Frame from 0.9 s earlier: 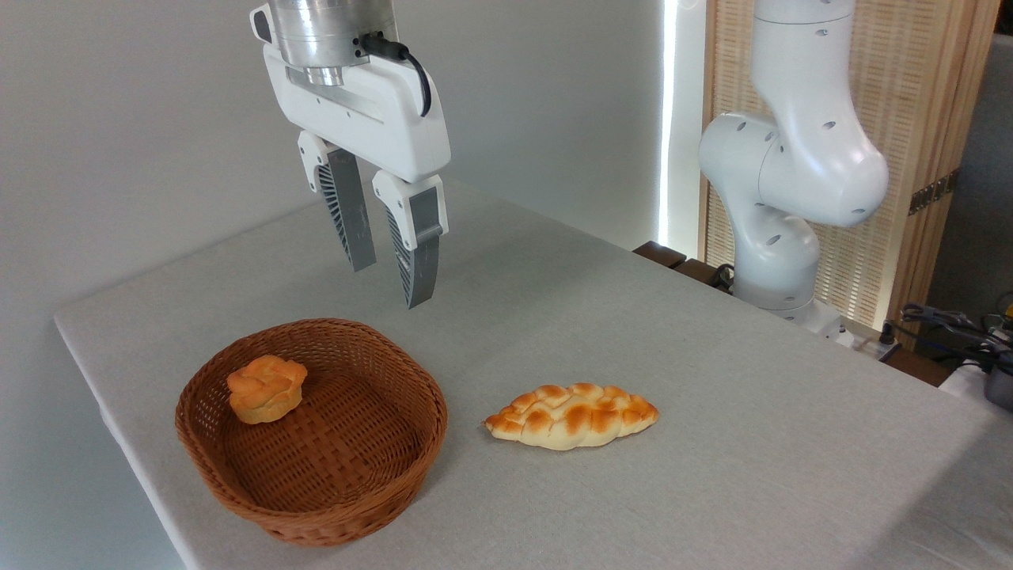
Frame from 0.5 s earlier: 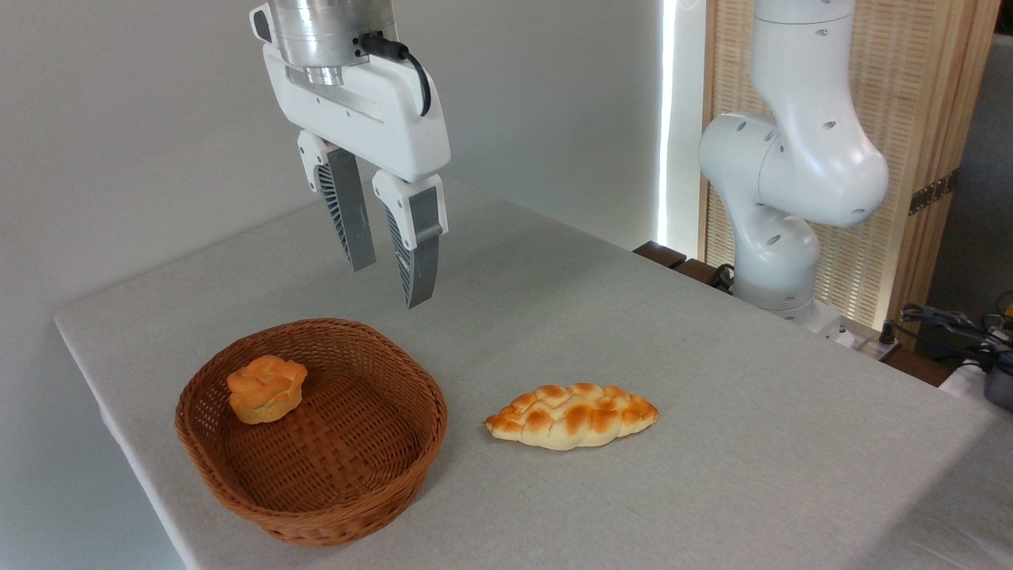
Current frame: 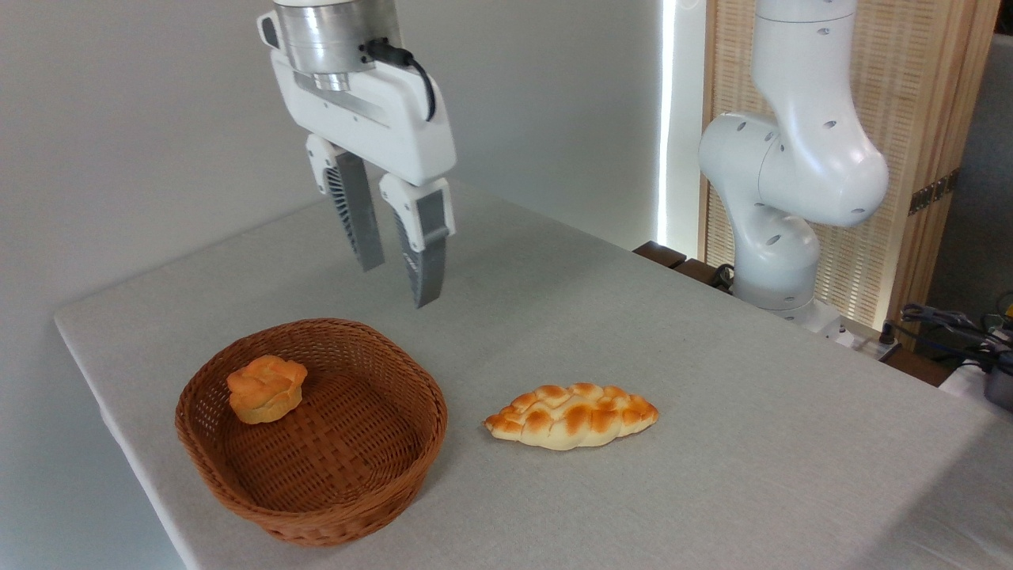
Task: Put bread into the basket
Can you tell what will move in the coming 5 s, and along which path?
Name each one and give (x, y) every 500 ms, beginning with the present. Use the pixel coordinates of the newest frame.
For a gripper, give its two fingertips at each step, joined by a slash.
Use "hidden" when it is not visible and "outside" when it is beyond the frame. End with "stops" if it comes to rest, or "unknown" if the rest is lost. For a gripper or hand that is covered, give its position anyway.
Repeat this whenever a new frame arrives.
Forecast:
long braided bread loaf: (571, 416) (571, 416) (571, 416) (571, 416) (571, 416) (574, 404) (473, 405) (345, 411) (304, 424) (320, 443) (323, 446)
white gripper with gray fingers: (429, 302)/(374, 268) (541, 345)/(506, 293) (582, 412)/(561, 356) (582, 436)/(568, 382) (578, 433)/(569, 394) (579, 418)/(569, 383) (483, 415)/(470, 382) (363, 416)/(347, 385) (320, 420)/(297, 382) (329, 426)/(295, 374) (379, 375)/(328, 323)

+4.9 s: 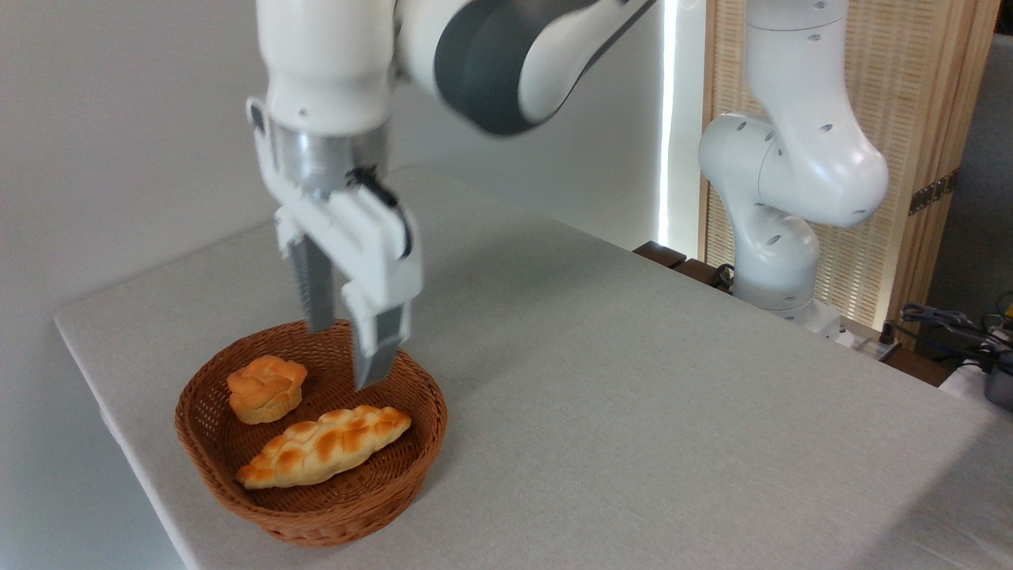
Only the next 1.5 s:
white gripper with gray fingers: (372, 385)/(321, 329) (405, 336)/(355, 296) (405, 315)/(353, 277) (424, 314)/(370, 275)

